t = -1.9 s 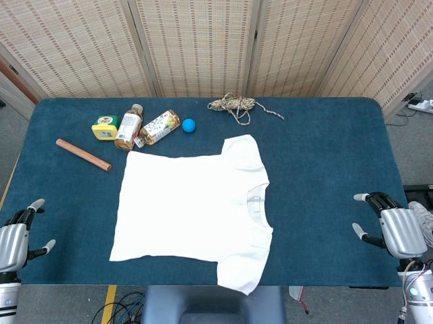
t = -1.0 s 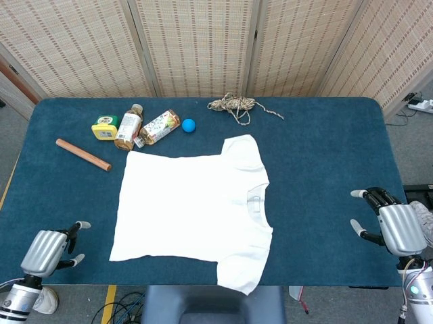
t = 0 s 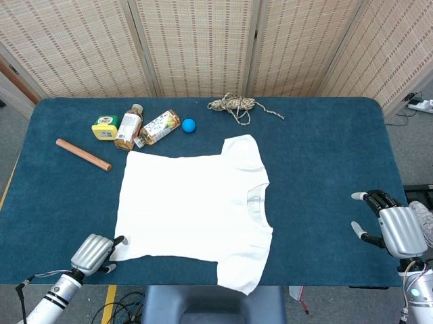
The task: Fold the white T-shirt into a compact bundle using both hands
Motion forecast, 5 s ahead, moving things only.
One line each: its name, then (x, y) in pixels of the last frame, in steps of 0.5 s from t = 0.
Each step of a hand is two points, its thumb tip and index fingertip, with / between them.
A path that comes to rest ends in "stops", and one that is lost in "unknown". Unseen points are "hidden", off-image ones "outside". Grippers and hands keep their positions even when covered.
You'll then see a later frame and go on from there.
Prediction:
white T-shirt: (198, 209) (198, 209) (198, 209) (198, 209) (198, 209) (198, 209) (198, 209) (198, 209) (199, 210) (201, 218) (204, 235)
left robot hand: (114, 266)/(127, 243) (116, 261)/(127, 242) (119, 256)/(126, 243) (123, 253)/(127, 246) (126, 252)/(129, 246) (124, 254)/(127, 248) (124, 254)/(126, 248) (123, 254)/(125, 248) (122, 258)/(124, 251) (118, 268)/(121, 261) (109, 287)/(112, 279)
right robot hand: (353, 223)/(353, 196) (354, 223)/(353, 196) (354, 224)/(354, 197) (338, 229)/(334, 204) (301, 242)/(294, 228) (283, 258)/(274, 243) (274, 253)/(267, 240) (267, 250)/(262, 241) (269, 252)/(265, 246) (276, 260)/(272, 254) (289, 275)/(284, 269)

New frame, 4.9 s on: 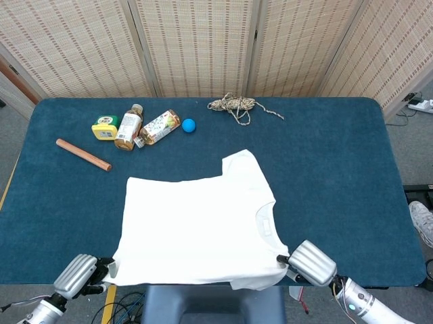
white T-shirt: (203, 232) (206, 247) (206, 254) (206, 243) (206, 238) (206, 235) (206, 233) (206, 231) stops
left robot hand: (110, 283)/(113, 276) (105, 301)/(108, 293) (105, 302)/(108, 295) (113, 275)/(116, 268) (123, 252)/(126, 246) (130, 235)/(134, 229) (131, 226)/(136, 220) (131, 222)/(135, 216) (130, 220)/(134, 214) (129, 218)/(133, 212) (129, 217)/(133, 210)
right robot hand: (287, 272)/(282, 266) (297, 288)/(292, 282) (299, 297)/(294, 290) (294, 283)/(289, 276) (290, 269)/(286, 262) (286, 256)/(282, 248) (282, 245)/(279, 236) (279, 236)/(276, 228) (278, 229)/(275, 221) (278, 224)/(275, 216) (277, 223)/(275, 215)

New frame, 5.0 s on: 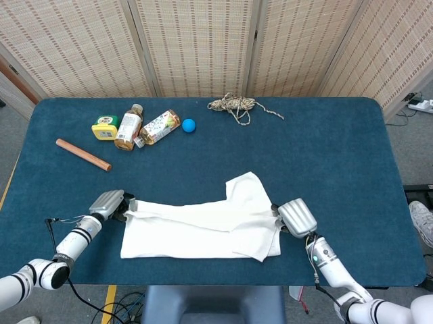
left robot hand: (129, 217)/(133, 210) (129, 213)/(135, 200) (122, 202)/(127, 176) (115, 202)/(118, 174) (108, 202)/(111, 172) (104, 206)/(107, 175) (101, 209)/(104, 177) (98, 209)/(100, 177) (95, 210)/(96, 178) (91, 212)/(93, 181) (88, 214)/(88, 183)
right robot hand: (277, 223)/(275, 215) (278, 221)/(275, 213) (278, 219)/(275, 210) (279, 221)/(268, 192) (277, 236)/(264, 210) (269, 253)/(258, 238) (262, 254)/(255, 245) (259, 239)/(254, 233) (257, 212)/(253, 205) (254, 193)/(251, 186) (252, 183)/(247, 173)

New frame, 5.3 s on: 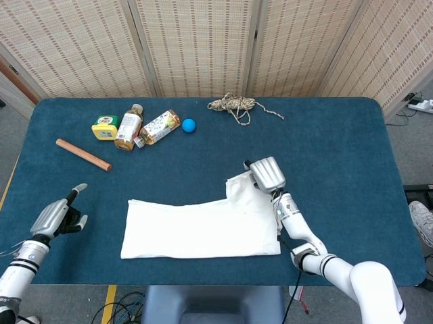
left robot hand: (86, 216)/(86, 185) (84, 217)/(84, 186) (83, 218)/(83, 187) (83, 219)/(82, 188) (81, 219)/(81, 188) (83, 219)/(83, 188) (85, 220)/(85, 188) (85, 220)/(85, 188) (84, 219)/(84, 187) (85, 223)/(89, 194) (95, 227)/(106, 207)
right robot hand: (252, 180)/(246, 167) (252, 176)/(244, 155) (248, 182)/(242, 167) (248, 184)/(244, 173) (249, 185)/(246, 176) (254, 199)/(250, 191) (263, 221)/(259, 213) (265, 227)/(253, 209) (267, 232)/(254, 209) (281, 216)/(268, 191) (298, 208)/(289, 184)

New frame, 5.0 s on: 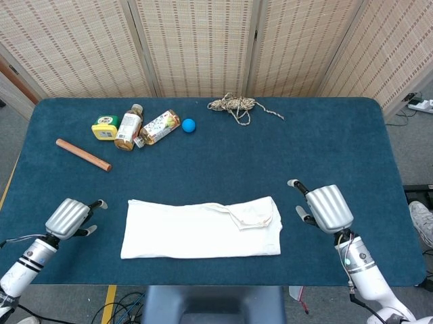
white T-shirt: (202, 229) (202, 229) (202, 229) (202, 229) (203, 229) (203, 229) (202, 230) (182, 231) (165, 231) (158, 231) (176, 229)
left robot hand: (95, 227)/(106, 207) (116, 228)/(128, 212) (123, 230)/(137, 216) (128, 231)/(143, 220) (133, 232)/(145, 225) (136, 233)/(143, 230) (128, 235)/(134, 232) (102, 235)/(108, 230) (90, 232)/(97, 226) (93, 229)/(99, 222) (140, 223)/(146, 216)
right robot hand: (298, 208)/(289, 184) (307, 210)/(300, 186) (312, 210)/(306, 187) (313, 211)/(308, 188) (315, 210)/(310, 189) (316, 209)/(311, 189) (313, 208)/(307, 189) (307, 207)/(301, 189) (306, 207)/(301, 188) (309, 207)/(305, 188) (321, 207)/(317, 188)

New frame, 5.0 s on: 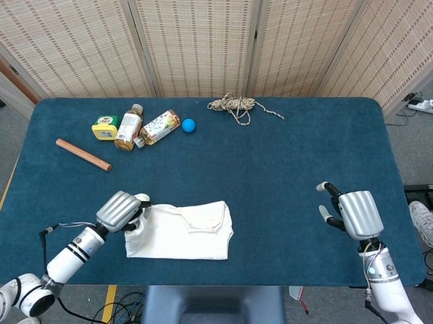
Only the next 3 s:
white T-shirt: (176, 229) (183, 229) (189, 230) stops
left robot hand: (140, 223)/(146, 216) (170, 225)/(177, 219) (193, 232)/(199, 225) (205, 236)/(212, 229) (208, 238)/(227, 216) (194, 230)/(213, 201) (143, 216)/(150, 184)
right robot hand: (321, 207)/(317, 188) (327, 207)/(324, 188) (332, 207)/(329, 188) (334, 207)/(332, 188) (336, 207)/(334, 188) (337, 206)/(335, 187) (339, 213)/(336, 191)

